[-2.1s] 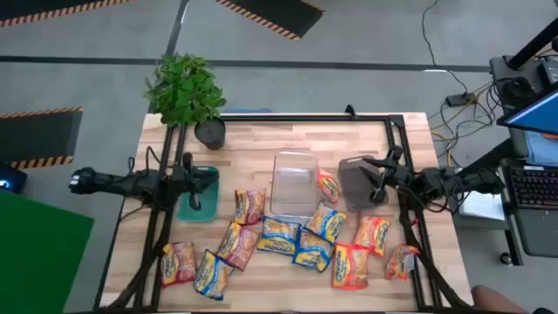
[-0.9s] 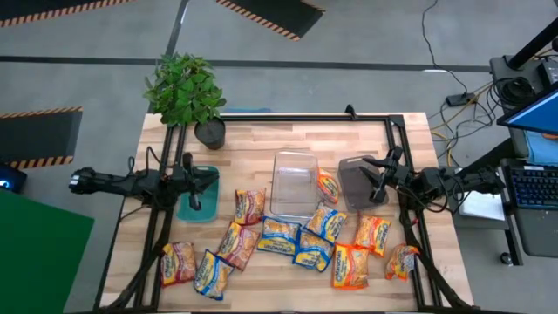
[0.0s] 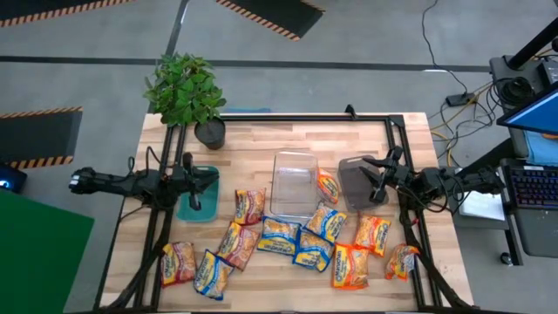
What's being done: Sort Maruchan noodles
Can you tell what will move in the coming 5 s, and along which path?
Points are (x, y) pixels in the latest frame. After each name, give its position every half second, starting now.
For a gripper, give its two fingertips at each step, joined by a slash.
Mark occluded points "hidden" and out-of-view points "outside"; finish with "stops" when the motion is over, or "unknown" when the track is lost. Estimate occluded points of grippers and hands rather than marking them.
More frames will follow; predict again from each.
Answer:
robot's left gripper: (219, 174)/(219, 176) (219, 174)/(219, 176) (219, 174)/(219, 176) (219, 174)/(219, 176) (217, 171)/(217, 173) (203, 158)/(202, 160) (212, 157)/(212, 159) (243, 175)/(243, 177) (250, 203)/(250, 206) (246, 227)/(246, 229) (242, 227)/(243, 238)
robot's right gripper: (357, 168)/(359, 161) (357, 168)/(359, 161) (357, 168)/(360, 161) (357, 168)/(360, 161) (359, 165)/(360, 160) (363, 155)/(365, 150) (356, 150)/(358, 144) (355, 146)/(358, 139) stops

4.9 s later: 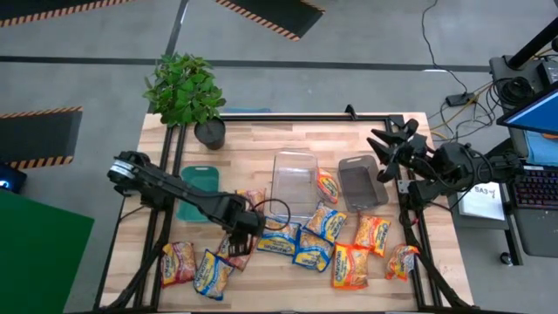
dark red noodle packet: (238, 245) (238, 245) (238, 245) (238, 245) (238, 244) (247, 233) (271, 205) (290, 181) (296, 172) stops
robot's left gripper: (243, 229)/(243, 237) (244, 227)/(245, 241) (246, 229)/(247, 243) (245, 232)/(246, 242) (245, 238)/(245, 239) (250, 229)/(250, 229) (268, 190)/(268, 190) (294, 168)/(294, 169) (297, 166)/(297, 166) stops

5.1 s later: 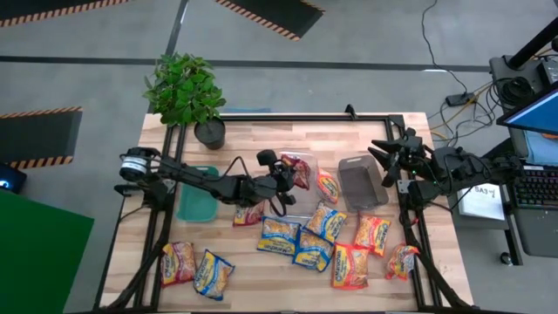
robot's right gripper: (360, 151)/(363, 146) (349, 147)/(353, 141) (350, 135)/(355, 130) (351, 145)/(353, 142) stops

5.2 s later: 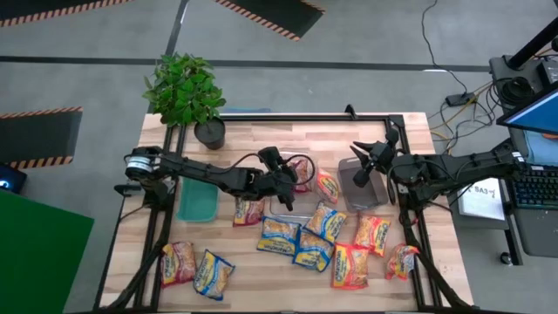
robot's left gripper: (289, 160)/(294, 172) (288, 180)/(288, 192) (264, 180)/(265, 189) (258, 173)/(259, 182) stops
robot's right gripper: (351, 145)/(353, 143) (343, 151)/(345, 148) (334, 170)/(335, 168) (330, 227)/(330, 225) (358, 270)/(360, 268) (334, 262)/(336, 260) (345, 270)/(349, 257) (346, 260)/(349, 247) (343, 261)/(346, 249) (344, 256)/(344, 255) (344, 256)/(344, 256)

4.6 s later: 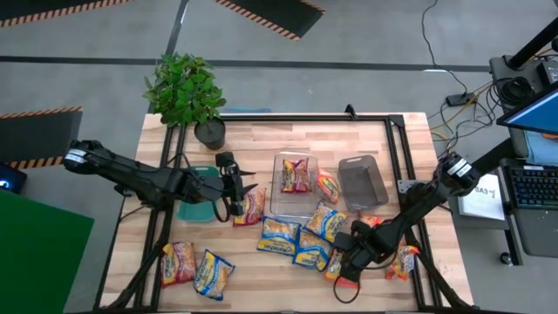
orange noodle packet: (345, 266) (343, 265) (341, 263) (335, 257) (327, 244) (324, 213) (350, 185) (359, 171) stops
robot's right gripper: (344, 256)/(344, 255) (344, 256)/(344, 255) (346, 257)/(346, 257) (348, 252)/(348, 252) (338, 242)/(338, 242) (336, 206)/(336, 206) (364, 183)/(364, 183) (372, 167)/(372, 167) (373, 159)/(373, 159) (368, 166)/(368, 166) (355, 168)/(355, 168)

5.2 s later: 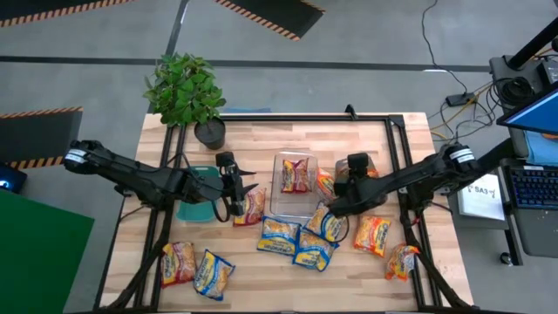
dark red noodle packet: (249, 207) (249, 207) (249, 207) (249, 207) (249, 207) (249, 206) (249, 204) (254, 199) (266, 188) (277, 179) (280, 178)
robot's left gripper: (256, 173)/(258, 182) (256, 173)/(258, 182) (254, 176)/(256, 185) (251, 182)/(254, 191) (248, 190)/(251, 203) (247, 190)/(250, 201) (248, 195)/(248, 196) (252, 195)/(252, 195) (262, 182)/(262, 182) (276, 174)/(276, 174) (279, 173)/(279, 173)
robot's right gripper: (354, 169)/(354, 168) (352, 168)/(353, 161) (333, 170)/(338, 162) (319, 182)/(321, 173) (320, 182)/(322, 173) (320, 182)/(322, 173) (320, 182)/(322, 173) (320, 173)/(322, 166) (308, 184)/(312, 172) (290, 185)/(296, 169) (282, 176)/(287, 165)

